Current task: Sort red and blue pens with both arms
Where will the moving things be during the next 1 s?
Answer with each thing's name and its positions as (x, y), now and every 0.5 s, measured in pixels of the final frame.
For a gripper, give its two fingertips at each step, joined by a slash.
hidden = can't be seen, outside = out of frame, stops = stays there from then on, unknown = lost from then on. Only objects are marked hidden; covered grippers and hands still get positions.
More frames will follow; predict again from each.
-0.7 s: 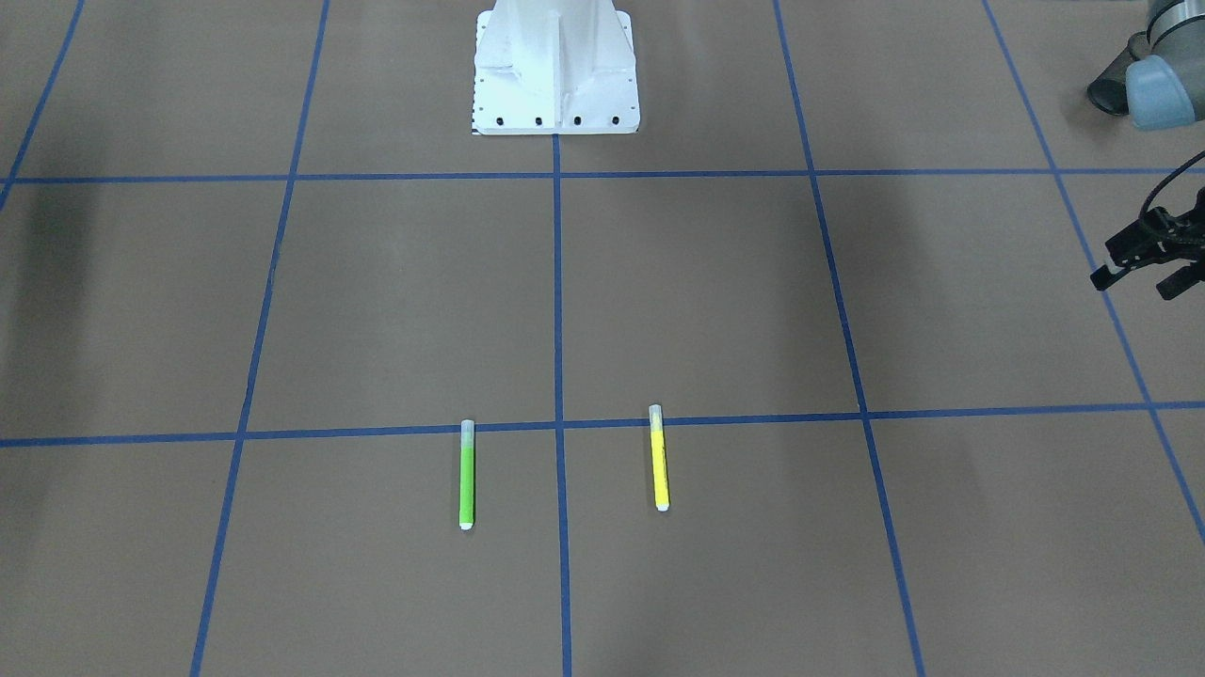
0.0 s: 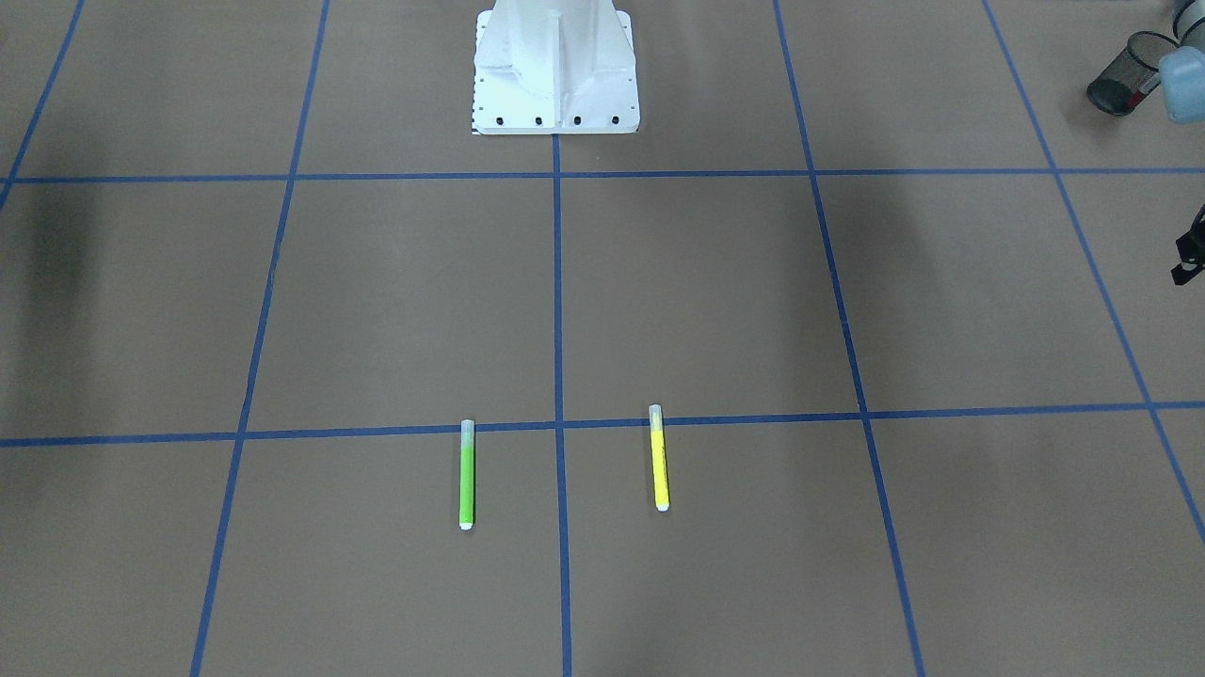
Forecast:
robot's left gripper: outside/(1180, 280) outside/(1180, 258) outside/(1179, 256)

